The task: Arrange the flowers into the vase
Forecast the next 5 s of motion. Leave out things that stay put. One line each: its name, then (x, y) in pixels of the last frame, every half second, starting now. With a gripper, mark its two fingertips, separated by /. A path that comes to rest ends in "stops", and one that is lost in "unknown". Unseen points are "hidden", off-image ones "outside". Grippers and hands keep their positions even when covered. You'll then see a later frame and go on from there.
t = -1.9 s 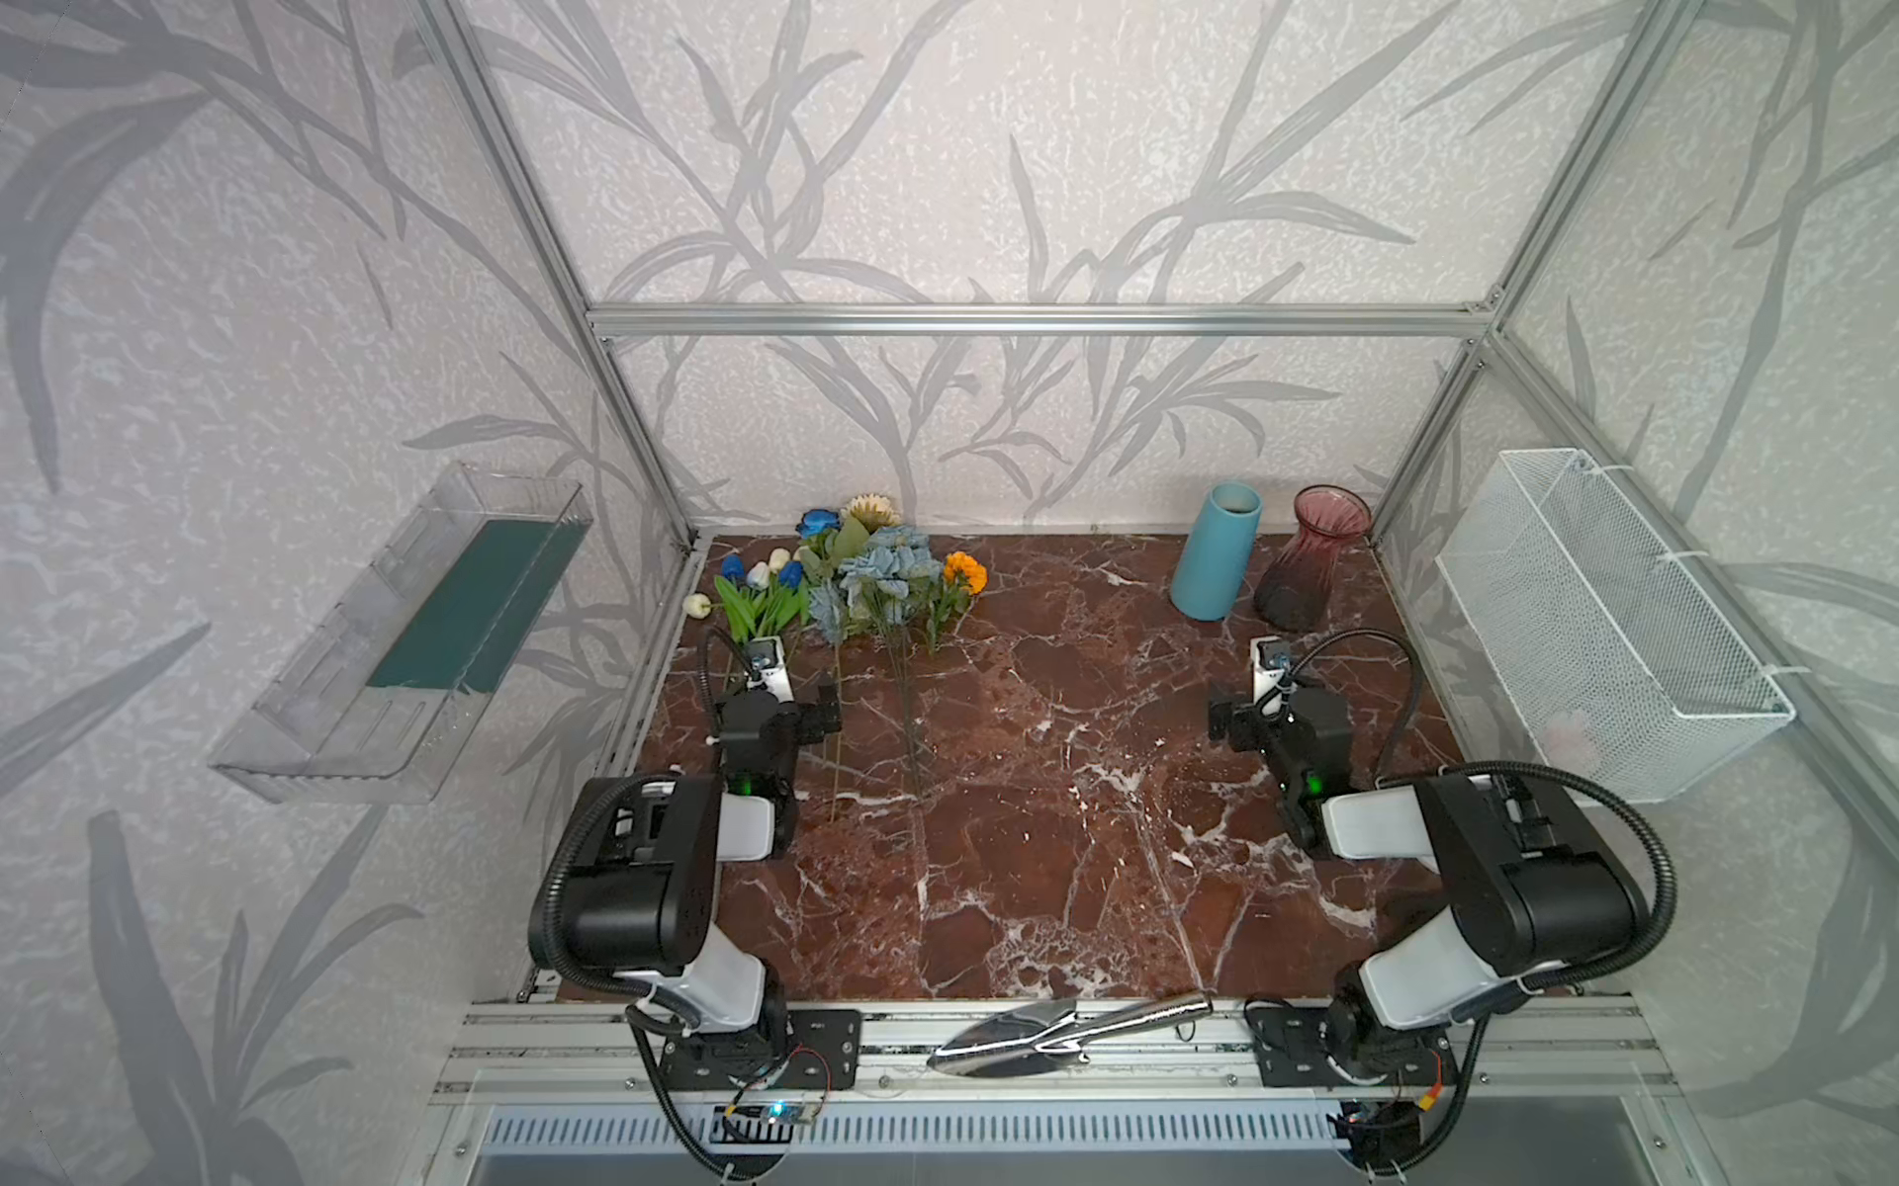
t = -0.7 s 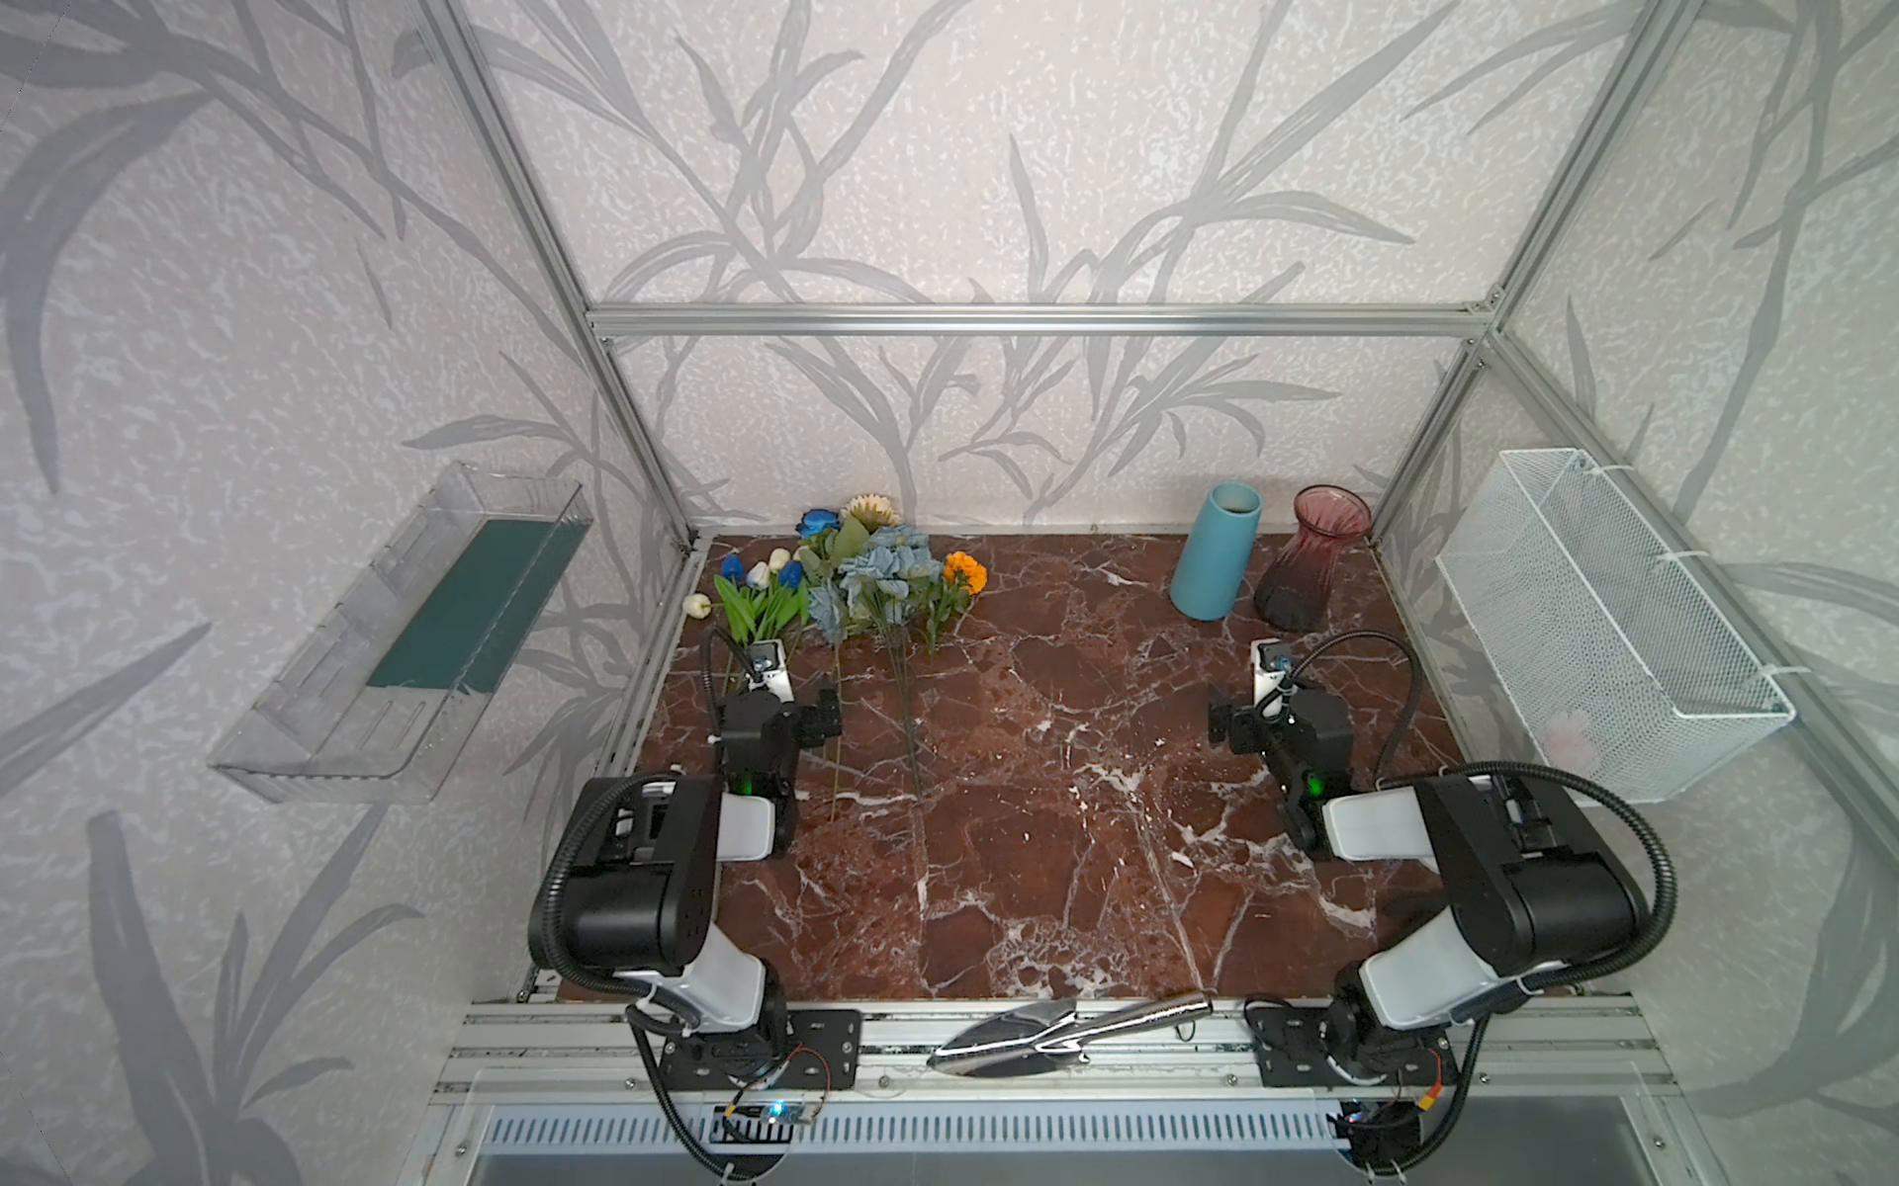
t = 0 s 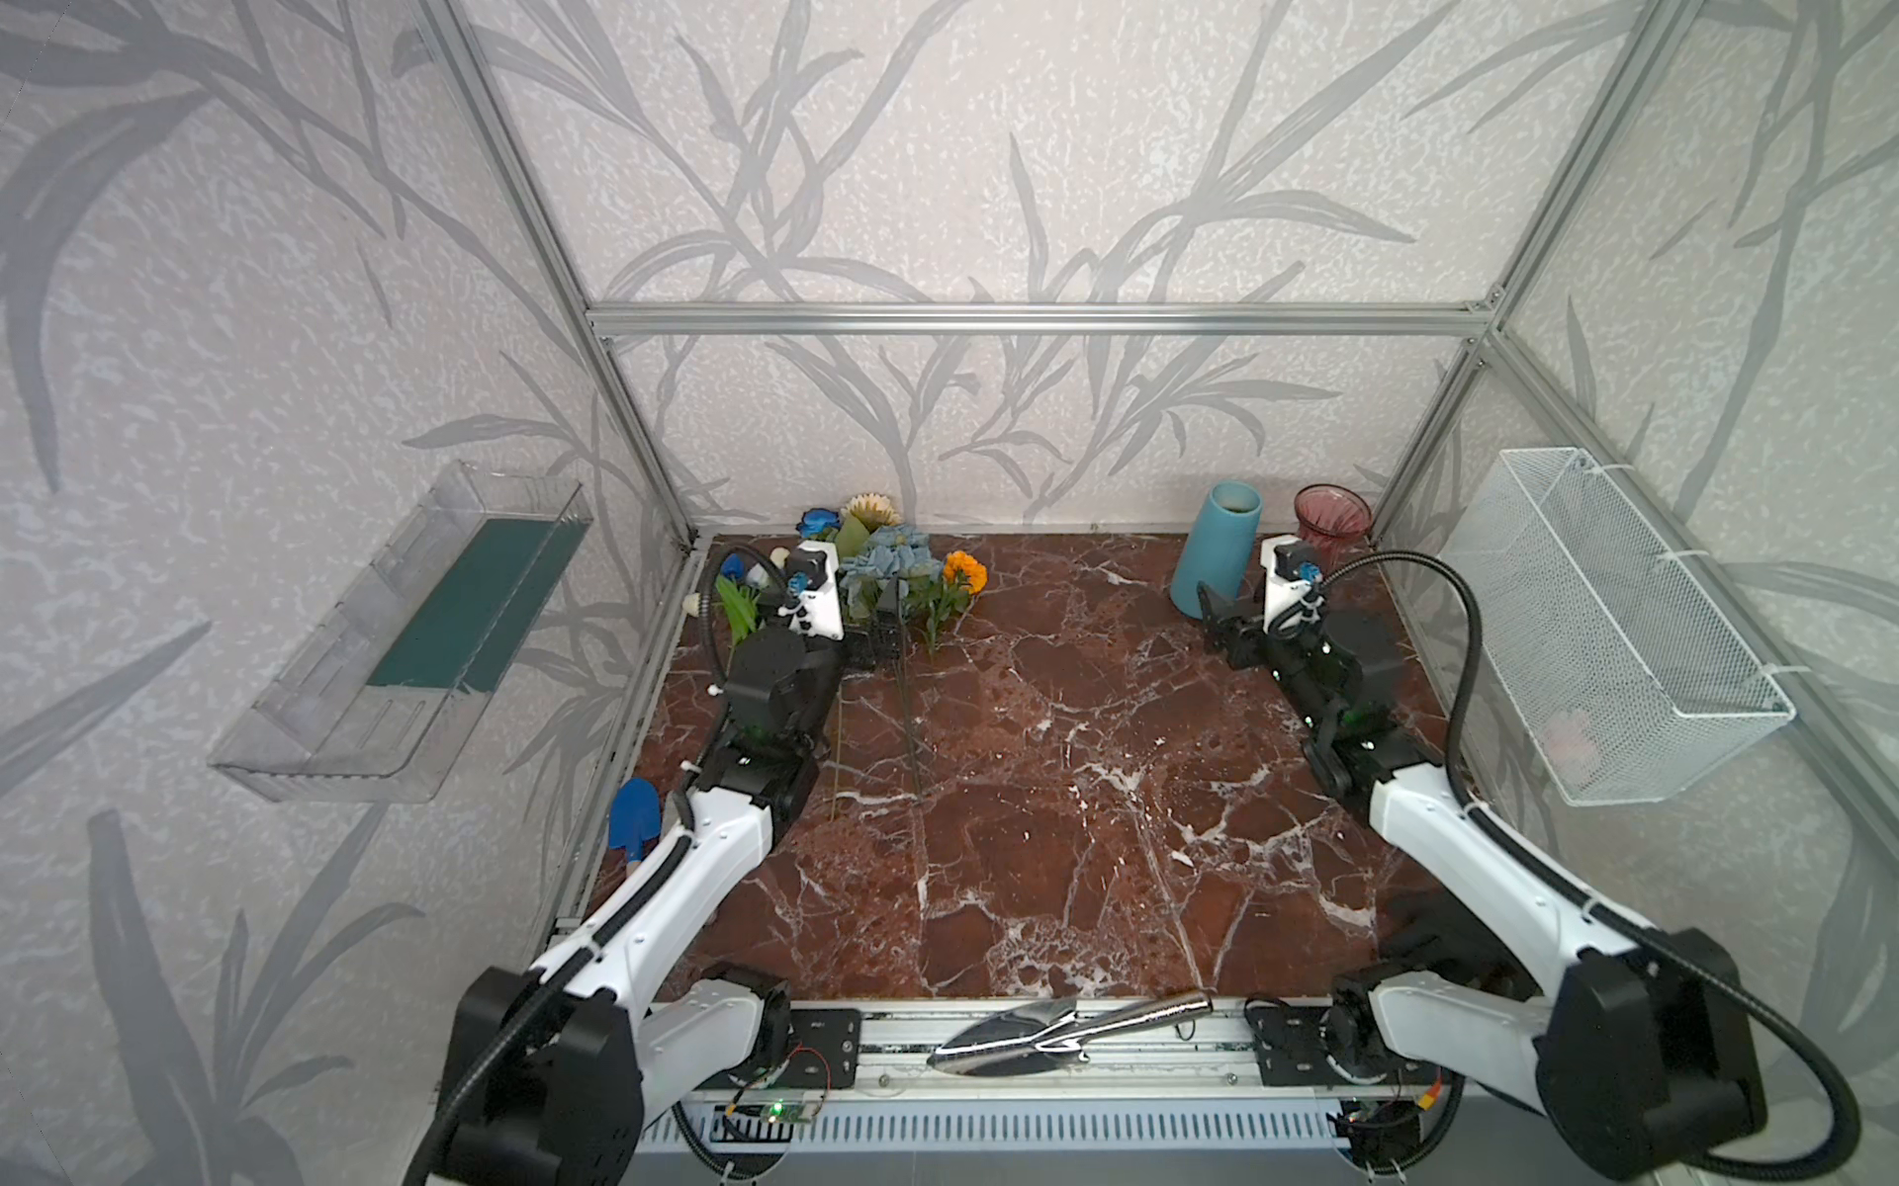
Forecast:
teal vase: (1216, 551) (1216, 551) (1216, 550) (1216, 546) (1213, 549) (1186, 565) (1060, 633) (1011, 655) (1049, 632) stops
left gripper: (881, 614)/(896, 614) (911, 614)/(935, 617) (905, 620)/(932, 623) (904, 620)/(931, 623) (901, 621)/(928, 624) (894, 626)/(921, 629) (869, 640)/(896, 645) (855, 649)/(881, 655) (857, 646)/(886, 652) (860, 640)/(892, 646) (823, 632)/(859, 638)
right gripper: (1199, 590)/(1234, 581) (1178, 575)/(1228, 566) (1184, 557)/(1237, 551) (1184, 543)/(1237, 541) (1182, 548)/(1236, 545) (1157, 567)/(1209, 560) (1035, 644)/(1084, 618) (987, 669)/(1035, 636) (1025, 639)/(1073, 612) (1027, 633)/(1076, 610) (1046, 614)/(1094, 601)

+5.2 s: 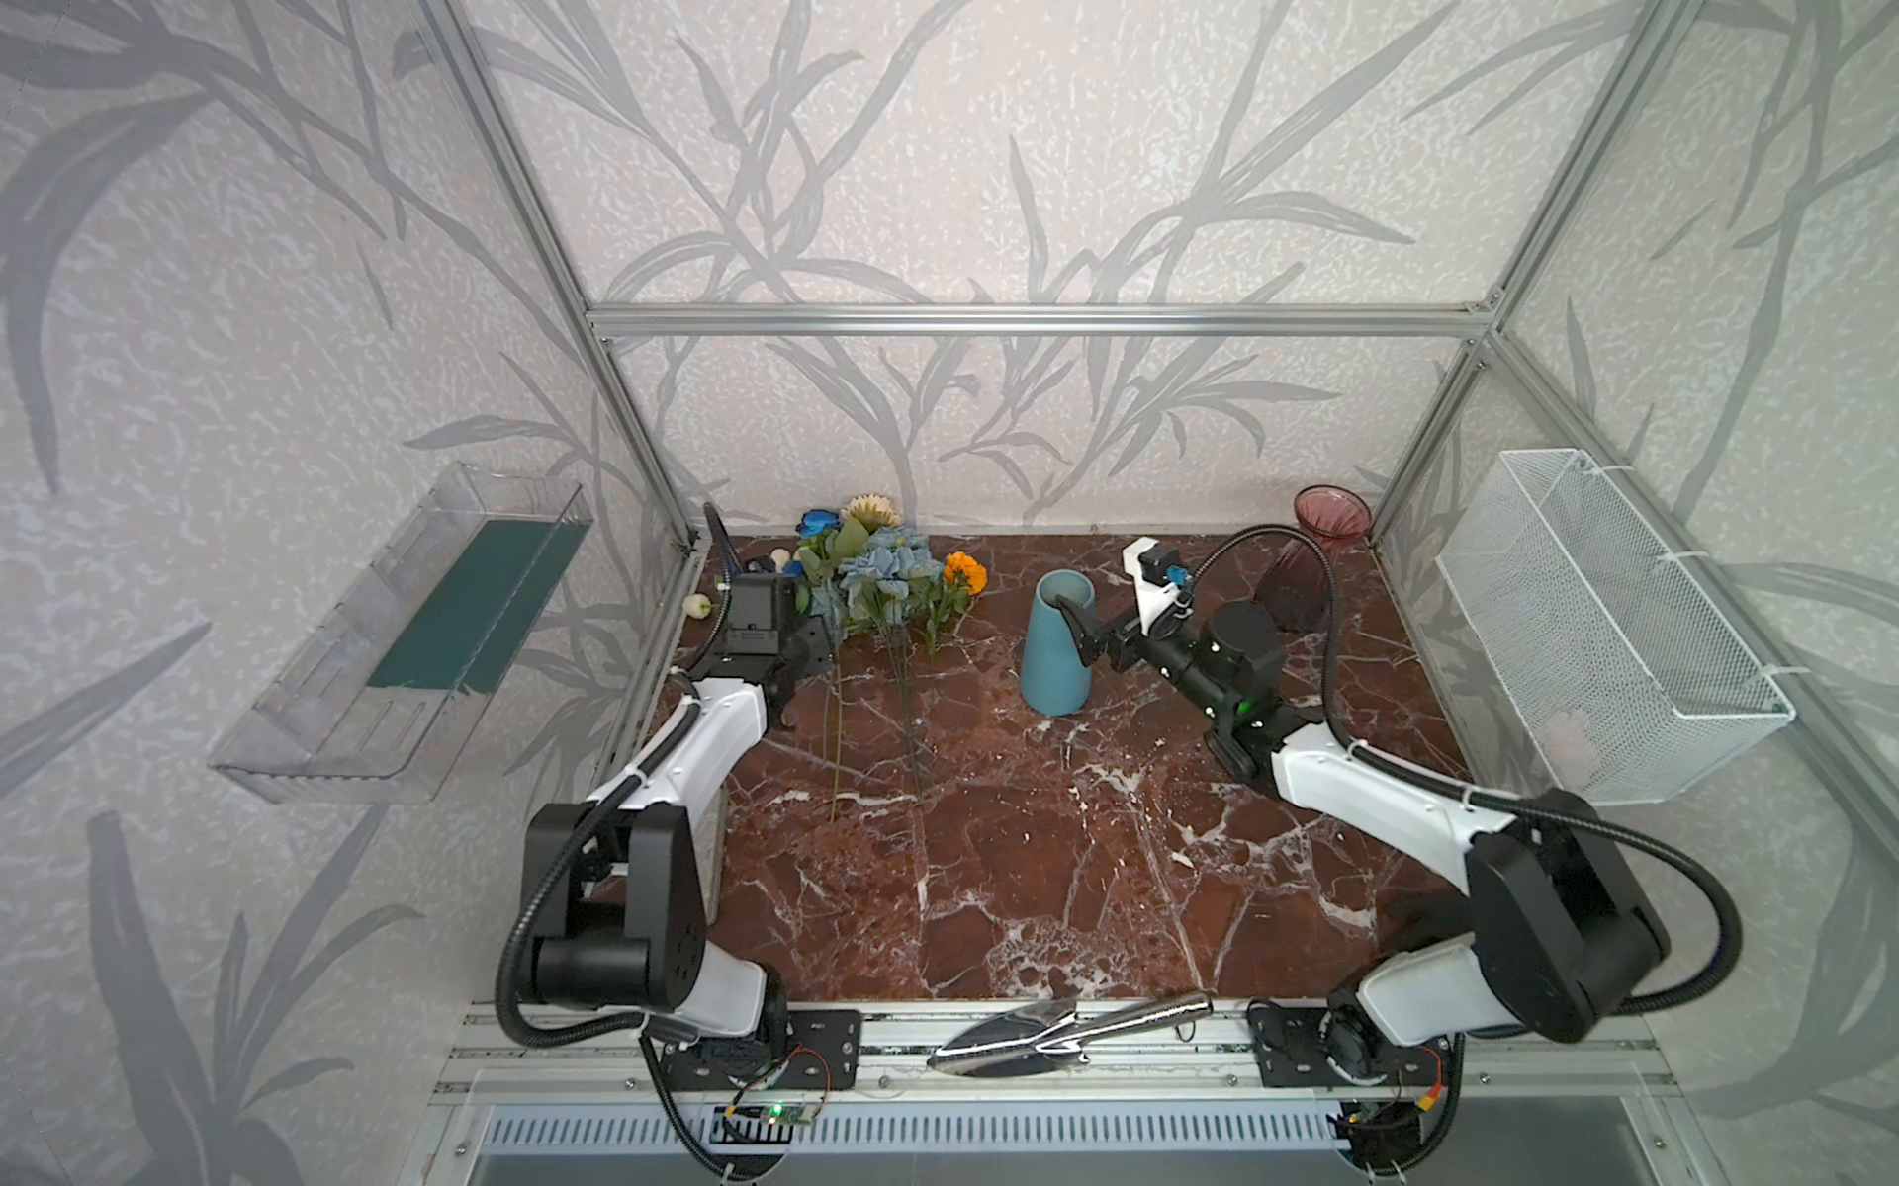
dark blue rose: (828, 635) (828, 635) (828, 635) (823, 621) (830, 534) (922, 394) (1036, 285) (1092, 286) (1073, 383) (1067, 462) (1059, 480)
left gripper: (798, 629)/(837, 635) (815, 658)/(848, 661) (827, 671)/(855, 671) (830, 665)/(839, 665) (842, 625)/(850, 626) (930, 556)/(939, 560) (1034, 475)/(1043, 481) (1081, 459)/(1090, 465) (1063, 521)/(1072, 528) (1048, 576)/(1059, 586) (1030, 581)/(1053, 599)
right gripper: (1056, 605)/(1104, 596) (1065, 683)/(1112, 662) (1050, 710)/(1095, 690) (1050, 705)/(1095, 684) (1050, 696)/(1096, 675) (1076, 684)/(1123, 665) (1120, 687)/(1165, 672) (1128, 697)/(1173, 682) (1114, 701)/(1158, 682) (1100, 705)/(1145, 684) (1095, 697)/(1139, 679)

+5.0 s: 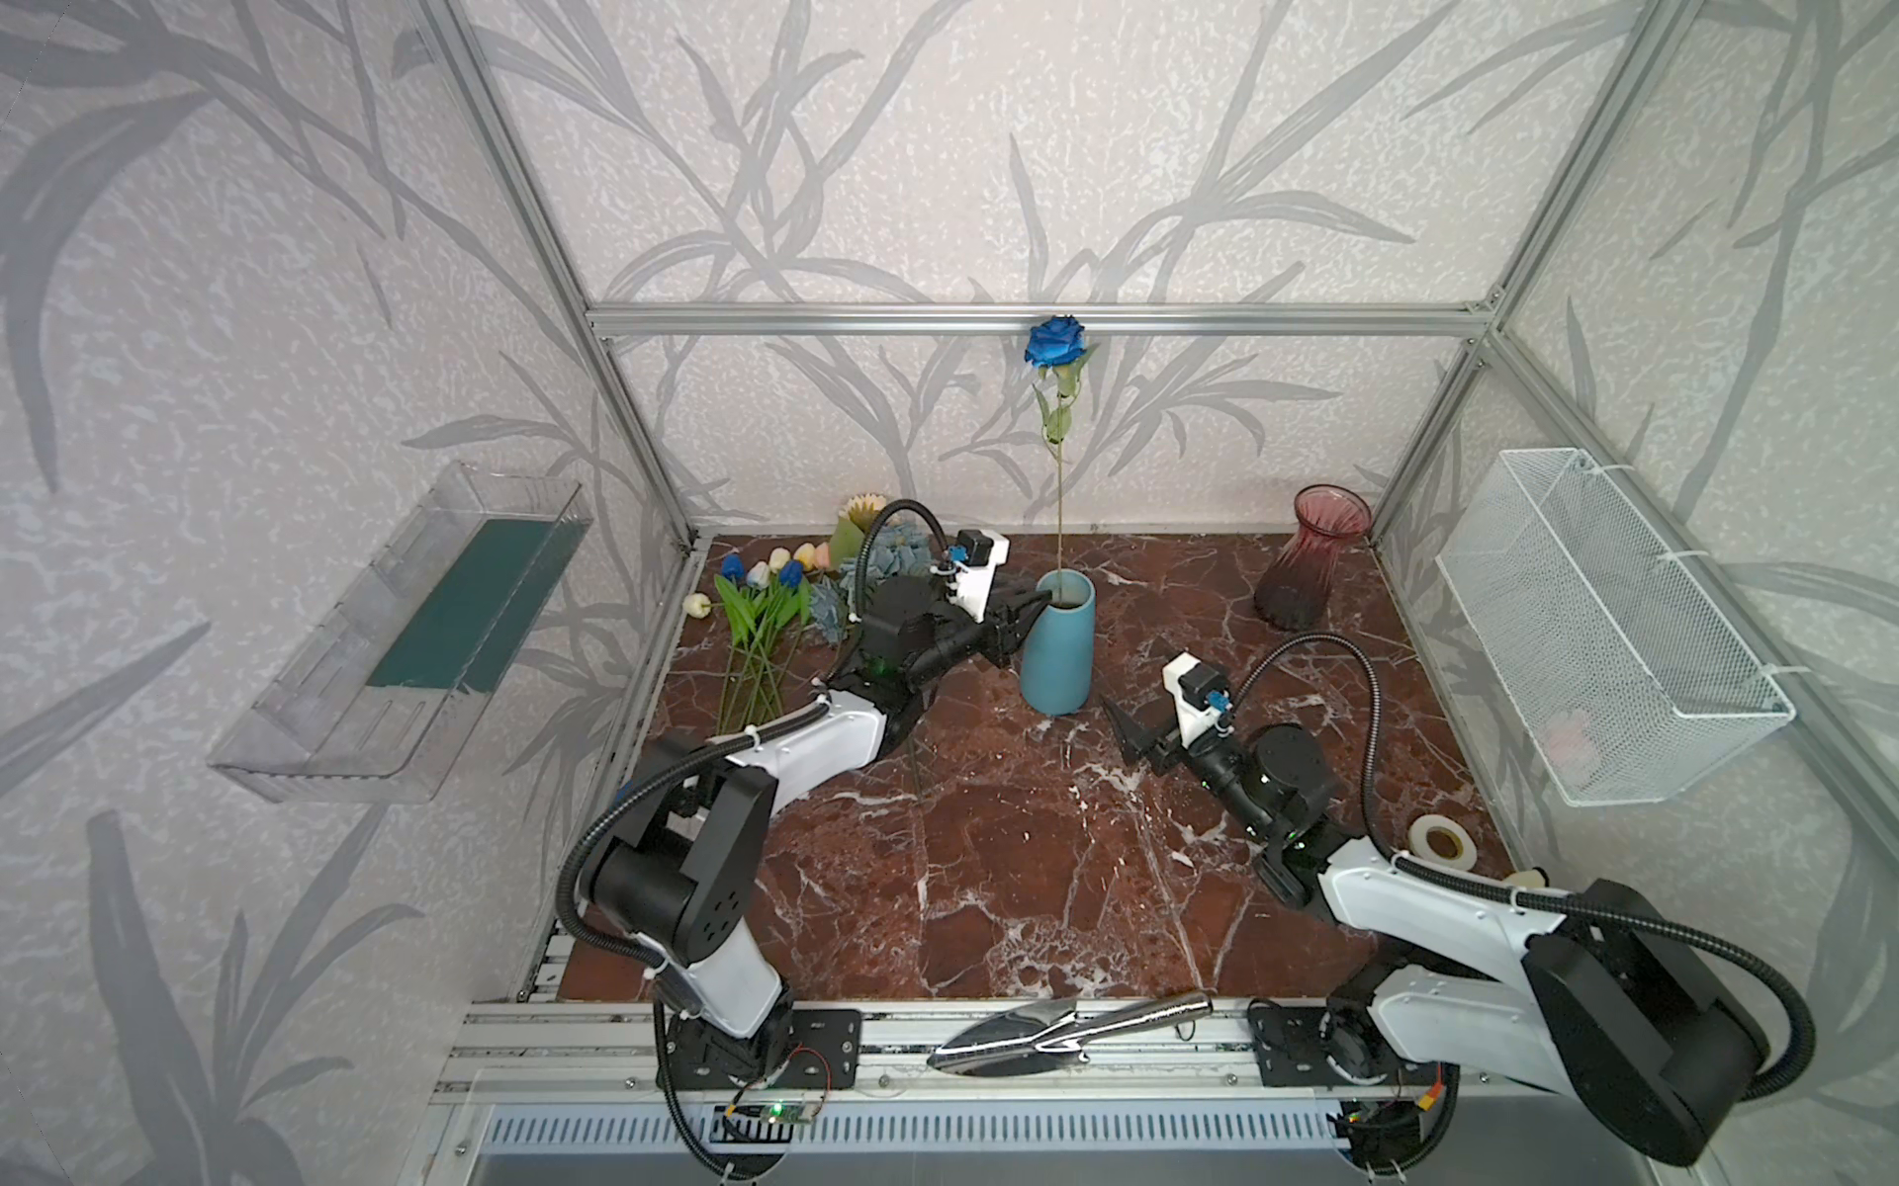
pale blue rose bouquet: (890, 608) (890, 608) (890, 608) (890, 608) (890, 608) (891, 607) (885, 585) (872, 556) (857, 518) (863, 453) (929, 398)
left gripper: (1030, 581)/(1053, 599) (890, 569)/(920, 578) (866, 658)/(905, 661) (881, 688)/(919, 691) (893, 697)/(928, 699) (893, 700)/(916, 700) (886, 684)/(898, 684) (874, 663)/(886, 663) (868, 642)/(880, 643) (877, 604)/(890, 608) (925, 558)/(939, 565)
right gripper: (1095, 697)/(1139, 679) (1086, 718)/(1134, 697) (1050, 804)/(1104, 756) (1046, 798)/(1112, 745) (1049, 799)/(1117, 738) (1055, 801)/(1121, 732) stops

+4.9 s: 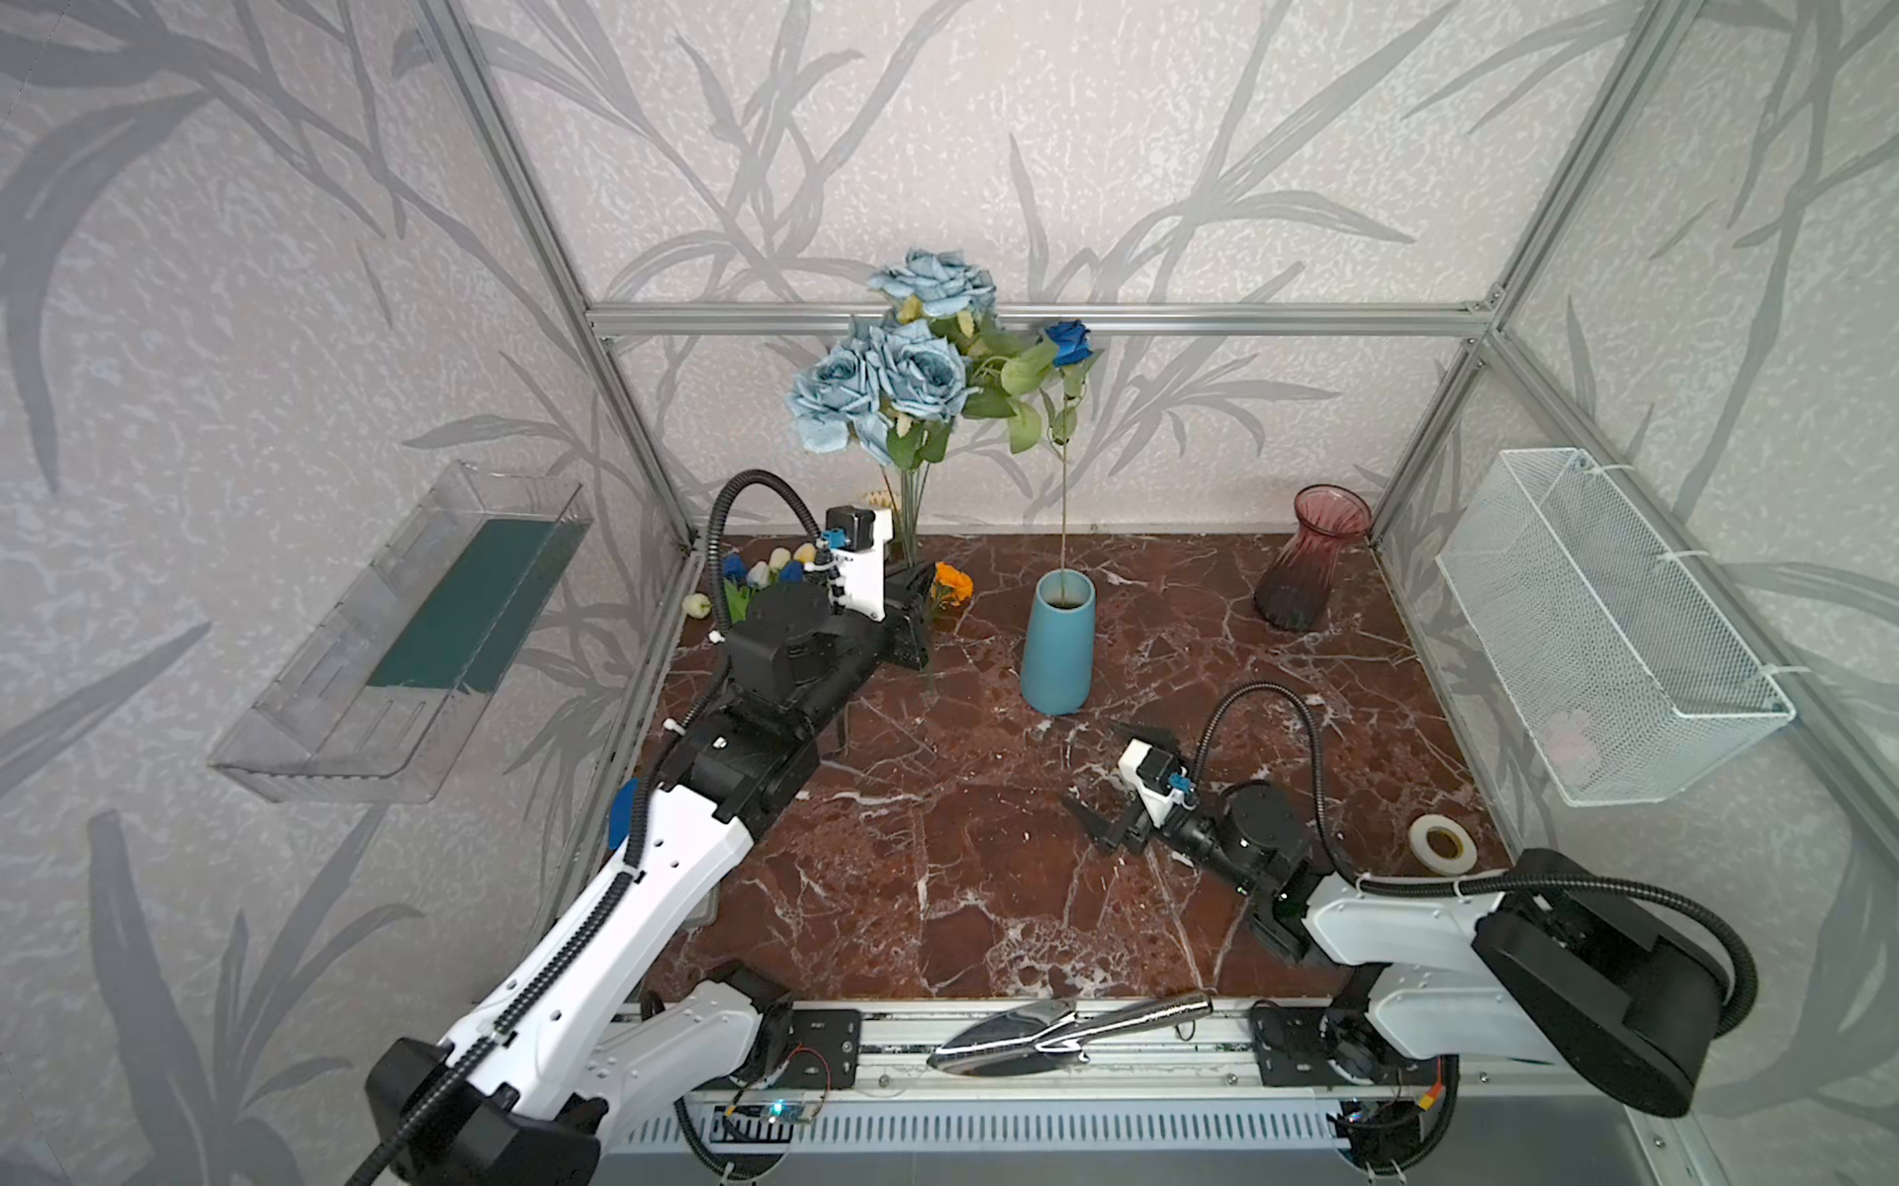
pale blue rose bouquet: (920, 403) (964, 380) (1030, 350) (1046, 372) (1067, 417) (1076, 485) (1092, 519) stops
left gripper: (911, 566)/(926, 572) (979, 525)/(991, 534) (1044, 483)/(1056, 492) (1055, 495)/(1067, 504) (1066, 527)/(1078, 536) (1071, 567)/(1083, 578) (1056, 575)/(1080, 599) (902, 575)/(932, 587) (875, 599)/(914, 605) (879, 622)/(914, 626) (882, 643)/(914, 646)

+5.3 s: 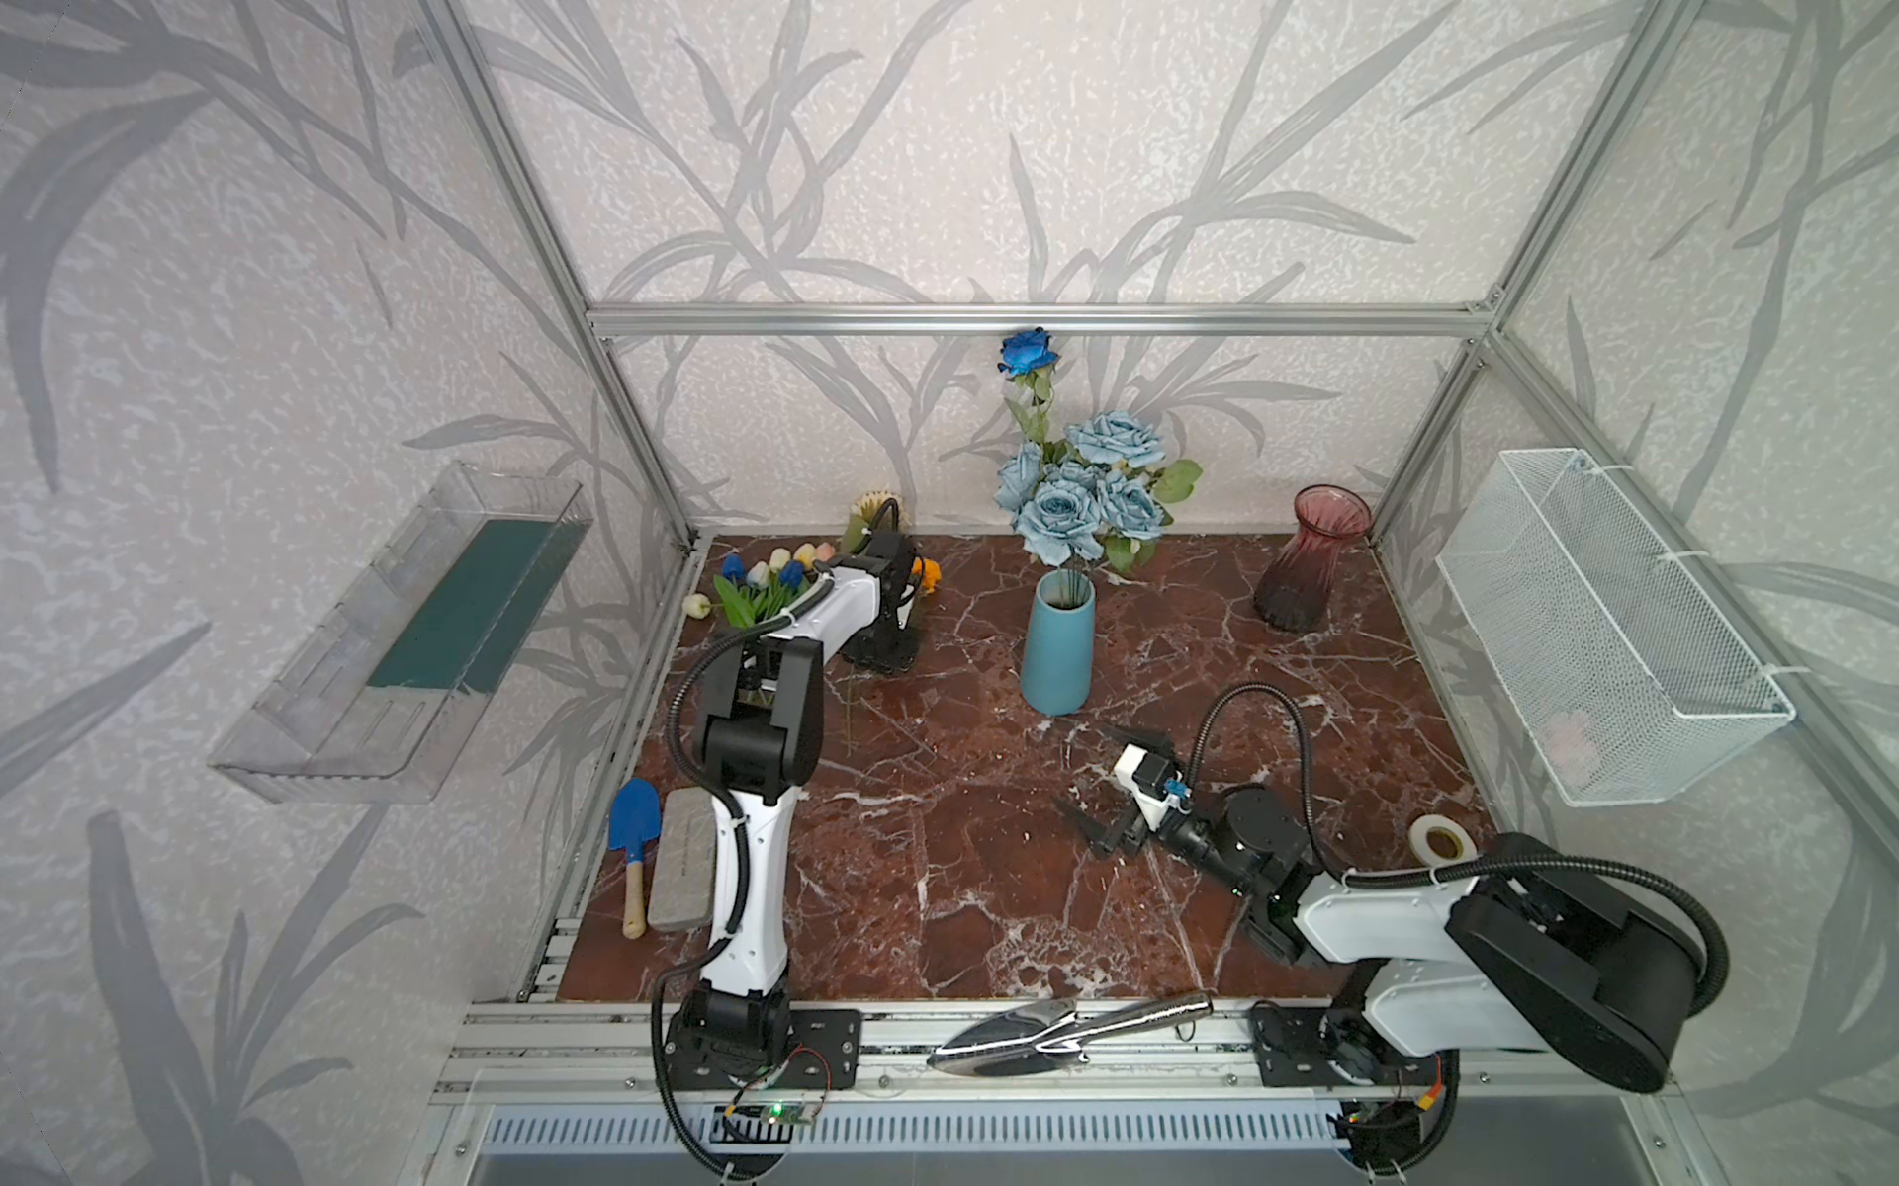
orange flower: (914, 605) hidden hidden (926, 550) (943, 470) (939, 432) (957, 433) (979, 461) (975, 493) (961, 519) (967, 516)
left gripper: (884, 655)/(914, 658) (904, 664)/(922, 665) (924, 665)/(933, 665) (938, 629)/(947, 633) (974, 559)/(983, 565) (986, 510)/(995, 516) (1001, 506)/(1010, 512) (1014, 530)/(1023, 536) (1024, 551)/(1035, 561) (1012, 575)/(1039, 602) (949, 608)/(982, 629)

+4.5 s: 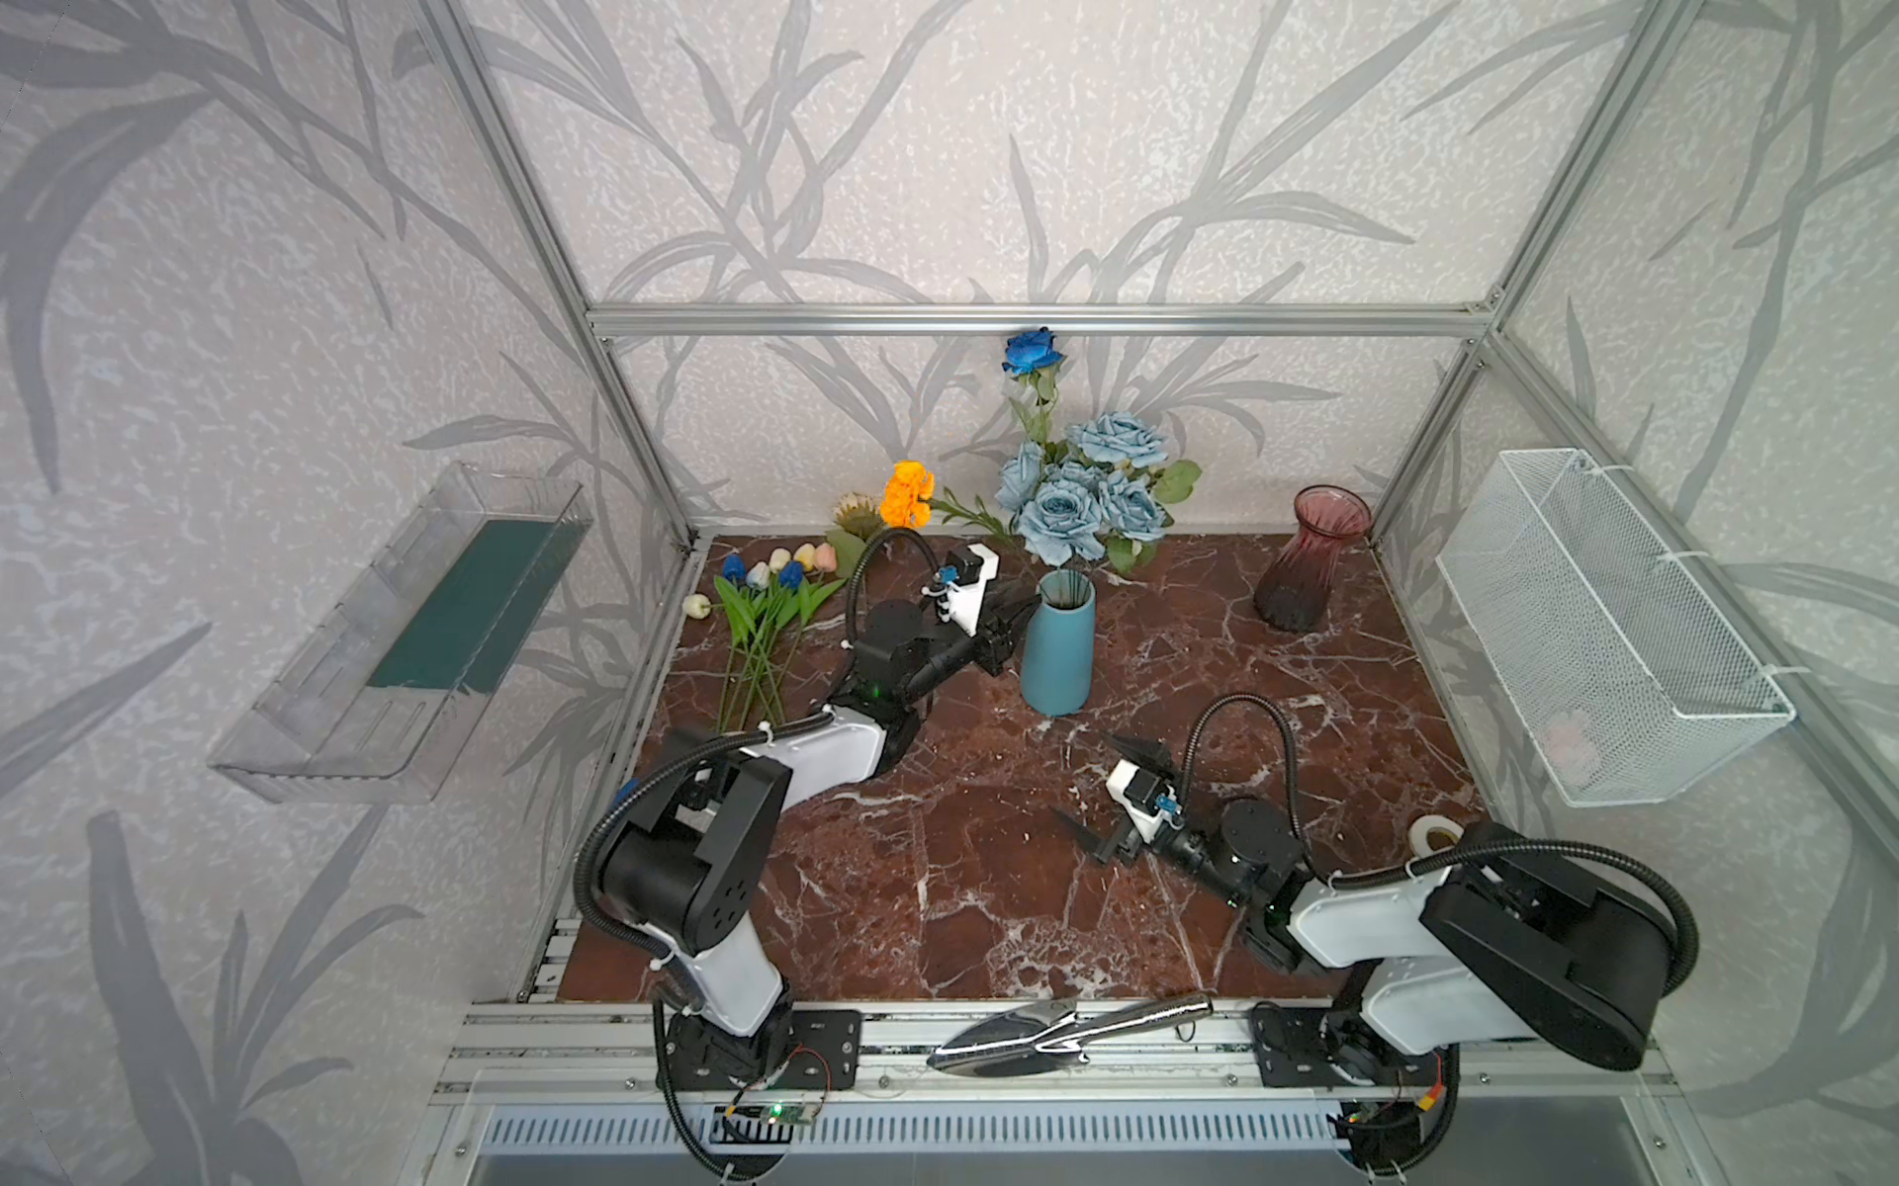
cream sunflower: (860, 554) (860, 554) (860, 554) (860, 554) (860, 554) (860, 554) (858, 554) (801, 481) (895, 467) (958, 414) (996, 398)
left gripper: (1012, 575)/(1039, 602) (949, 608)/(982, 629) (875, 608)/(912, 618) (854, 616)/(892, 620) (860, 611)/(894, 612) (863, 614)/(878, 614) (856, 642)/(865, 642) (836, 597)/(844, 602) (919, 577)/(928, 583) (1000, 514)/(1009, 519) (1024, 489)/(1033, 496)

